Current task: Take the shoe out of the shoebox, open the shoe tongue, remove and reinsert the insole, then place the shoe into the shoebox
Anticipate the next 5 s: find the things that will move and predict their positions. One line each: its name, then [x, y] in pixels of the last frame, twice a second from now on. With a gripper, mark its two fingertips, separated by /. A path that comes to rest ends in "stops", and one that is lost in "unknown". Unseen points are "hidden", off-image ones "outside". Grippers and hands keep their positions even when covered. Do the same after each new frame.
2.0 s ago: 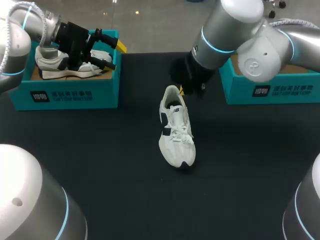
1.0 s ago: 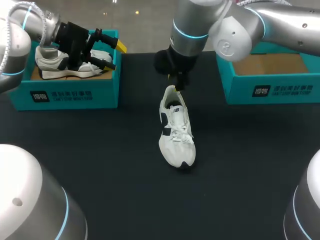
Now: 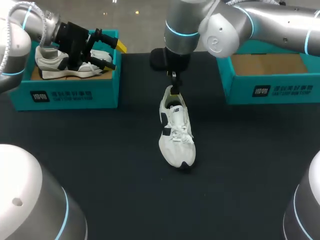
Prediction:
white sneaker with black logo: [177, 128] [177, 128] [177, 128] [178, 123] [182, 100] [185, 74] [188, 61] [200, 53] [227, 49] [258, 46] [266, 46]
robot's right gripper: [173, 94]/[170, 75] [172, 102]/[169, 84] [171, 101]/[170, 94] [171, 95]/[171, 93] [173, 73]/[173, 70] [176, 42]/[176, 39] [175, 29]/[175, 26] [182, 24]/[181, 22] [224, 14]/[223, 12] [246, 17]/[245, 14] [253, 18]/[252, 15]

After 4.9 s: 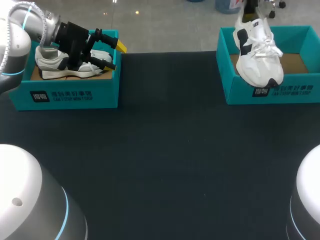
white sneaker with black logo: [258, 47] [297, 43] [309, 43] [304, 40] [295, 37] [290, 34] [287, 34] [285, 49] [282, 64] [280, 69] [279, 70]
robot's right gripper: [247, 18]/[246, 15] [284, 17]/[284, 14] [317, 22]/[318, 19] outside outside outside outside outside [319, 64]/outside [316, 72]/[319, 72] [309, 74]/outside

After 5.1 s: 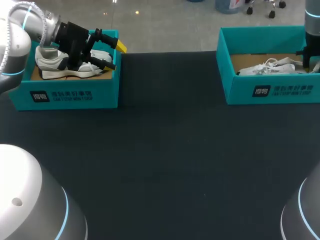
robot's left gripper: [125, 52]/[116, 68] [125, 52]/[116, 68] [125, 52]/[116, 68] [125, 52]/[116, 68] [118, 45]/[107, 58] [96, 41]/[79, 50] [75, 44]/[54, 50] [74, 45]/[51, 49] [55, 48]/[30, 48] [49, 45]/[24, 46] [48, 45]/[23, 45]
robot's right gripper: [308, 72]/outside [304, 61]/outside [305, 55]/outside [308, 59]/outside stops

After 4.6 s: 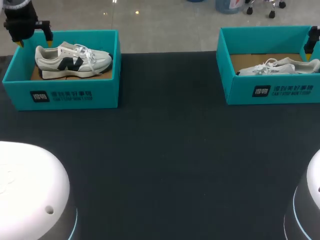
white sneaker with black logo: [73, 62] [73, 62] [73, 62] [73, 62] [73, 62] [73, 62] [73, 62] [73, 62] [73, 62] [70, 54] [67, 45]
robot's left gripper: [48, 45]/[24, 46] [46, 44]/[21, 45] [38, 43]/[19, 43] [37, 44]/[26, 43] [40, 48]/[30, 47] [43, 52]/[34, 52] [43, 56]/[33, 56] [44, 61]/[34, 61] [44, 65]/[36, 65] [41, 62]/[37, 61] [34, 46]/[30, 45]

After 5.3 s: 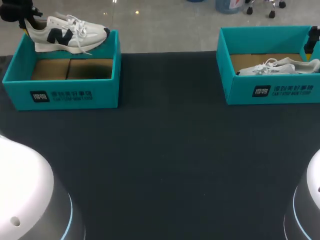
white sneaker with black logo: [67, 34] [75, 31] [82, 37] [97, 53] [119, 69] [137, 81] [145, 83] [156, 92] [168, 106] [172, 126] [174, 151]
robot's left gripper: [34, 36]/[30, 35] [39, 31]/[35, 30] [42, 33]/[38, 32] [54, 48]/[50, 47] [76, 63]/[72, 61] [93, 74]/[88, 72] [98, 78]/[93, 76] [102, 83]/[97, 82] [121, 92]/[116, 91] [124, 113]/[120, 111] [130, 134]/[126, 132]

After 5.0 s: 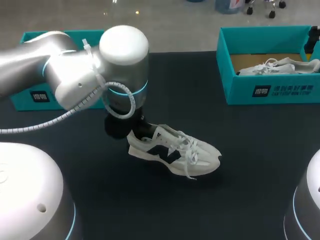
white sneaker with black logo: [174, 151] [177, 160] stops
robot's left gripper: [130, 134]/[126, 132] [134, 146]/[130, 144] [146, 145]/[129, 140] [141, 131]/[115, 136] [136, 127]/[113, 141] [121, 129]/[102, 149] [105, 130]/[95, 155] [102, 129]/[99, 155] [105, 129]/[99, 154] [103, 124]/[100, 147] [102, 126]/[101, 149]

